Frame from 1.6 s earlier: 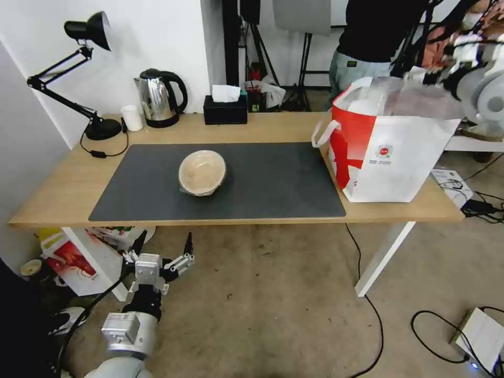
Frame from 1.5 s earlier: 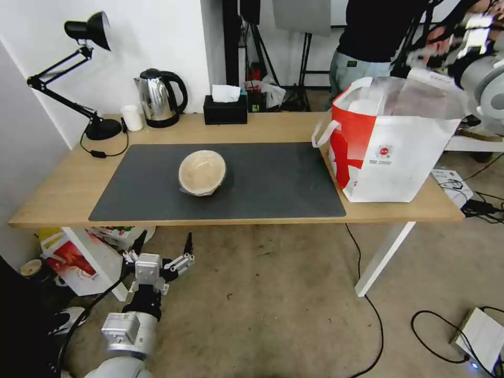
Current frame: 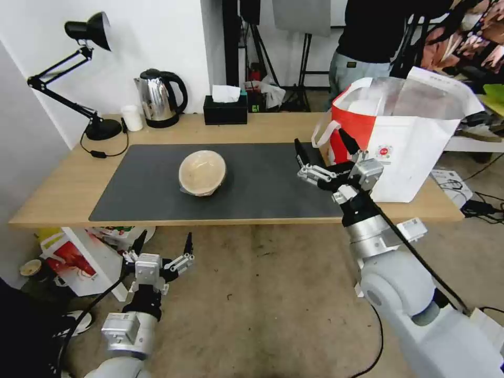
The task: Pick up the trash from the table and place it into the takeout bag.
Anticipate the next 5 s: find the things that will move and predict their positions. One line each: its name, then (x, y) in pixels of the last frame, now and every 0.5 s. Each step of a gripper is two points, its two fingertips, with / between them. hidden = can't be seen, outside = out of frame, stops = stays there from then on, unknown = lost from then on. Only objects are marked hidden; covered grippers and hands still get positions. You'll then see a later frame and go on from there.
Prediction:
robot's left gripper: (147, 232)/(190, 234) (147, 232)/(190, 234) (147, 232)/(190, 234) (147, 232)/(190, 234) (147, 232)/(190, 234) (147, 232)/(190, 234) (147, 232)/(190, 234) (147, 232)/(190, 234) (147, 232)/(190, 234) (135, 216)/(182, 216) (96, 192)/(155, 185)
robot's right gripper: (340, 129)/(297, 139) (326, 159)/(283, 169) (334, 179)/(284, 185) (341, 215)/(294, 221) (350, 223)/(306, 229) (341, 226)/(298, 234) (334, 224)/(291, 234) stops

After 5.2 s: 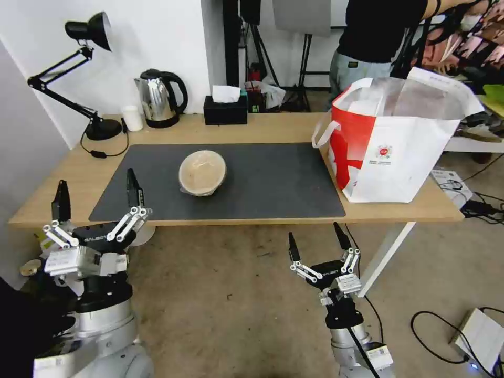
robot's left gripper: (64, 183)/(130, 172) (68, 178)/(123, 164) (86, 177)/(131, 163) (122, 190)/(154, 172) (145, 198)/(171, 180) (165, 197)/(186, 177) (173, 191)/(190, 169) (156, 182)/(170, 158) (151, 188)/(165, 164) (162, 190)/(176, 167) (167, 191)/(181, 168)

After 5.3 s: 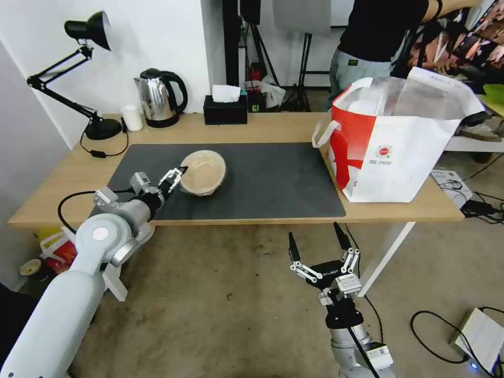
beige disposable bowl: (202, 173) (202, 173) (202, 173) (202, 173) (209, 171) (212, 169) (212, 159) (241, 121) (269, 84) (307, 70) (346, 67)
robot's left gripper: (173, 191)/(187, 169) (178, 192)/(192, 169) (184, 191)/(198, 170) (191, 191)/(203, 173) (197, 185)/(202, 179) (196, 181)/(196, 181) (190, 176)/(190, 176) (198, 130)/(198, 130) (236, 82)/(237, 82) (282, 76)/(283, 76) (320, 76)/(320, 76)

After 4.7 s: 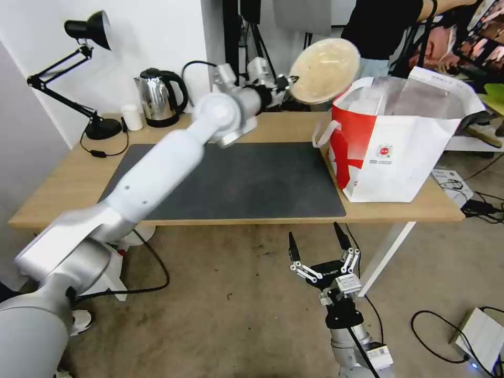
beige disposable bowl: (324, 71) (360, 64) (374, 71) (371, 85) (364, 90) (366, 90) (366, 91) (360, 94) stops
robot's left gripper: (300, 79)/(300, 79) (329, 73)/(330, 72) (348, 78)/(348, 78) (344, 89)/(344, 89) (337, 98)/(337, 98) (338, 102)/(339, 102) (340, 99)/(349, 97) (329, 95)/(358, 94) (331, 91)/(365, 93) (330, 91)/(363, 95) (334, 87)/(368, 91)

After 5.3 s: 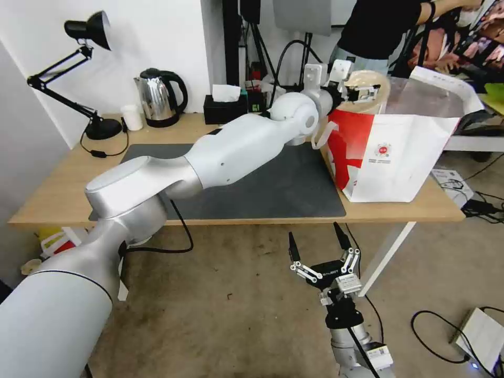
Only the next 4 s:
robot's left gripper: (342, 83)/(378, 87) (351, 56)/(392, 54) (329, 14)/(373, 5) (238, 6)/(277, 7) (129, 37)/(176, 46) (89, 126)/(143, 128) (97, 185)/(151, 180) (131, 224)/(176, 219) (147, 237)/(190, 235)

